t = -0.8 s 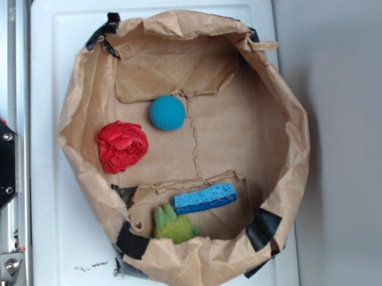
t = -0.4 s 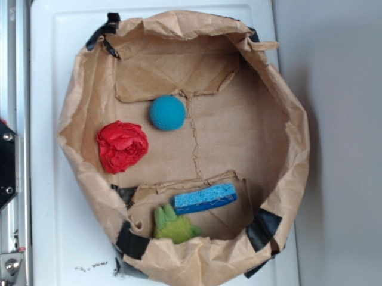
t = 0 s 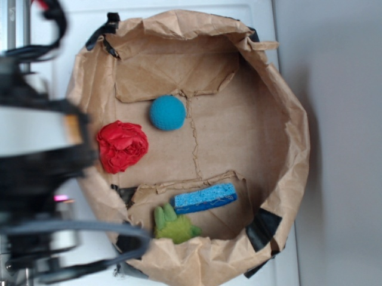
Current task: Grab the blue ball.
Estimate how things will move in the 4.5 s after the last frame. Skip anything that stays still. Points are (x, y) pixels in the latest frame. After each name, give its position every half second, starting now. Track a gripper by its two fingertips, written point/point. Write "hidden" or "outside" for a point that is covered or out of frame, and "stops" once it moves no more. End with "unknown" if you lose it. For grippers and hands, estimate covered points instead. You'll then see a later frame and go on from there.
blue ball: (168, 113) (168, 113) hidden hidden hidden (167, 113) (161, 112) (154, 115) (153, 118) (156, 118)
crumpled red cloth: (122, 147) hidden hidden (122, 147) (122, 147) (122, 147) (122, 146) (121, 145) (119, 149) (130, 151)
black robot gripper: (57, 217)/(63, 152) (121, 198)/(120, 135) (149, 194)/(137, 129) (179, 161)/(155, 106) (191, 136)/(164, 89) (190, 126)/(162, 85) (173, 130)/(147, 91) (165, 128)/(144, 97) (165, 126)/(146, 99) (167, 119)/(149, 95)

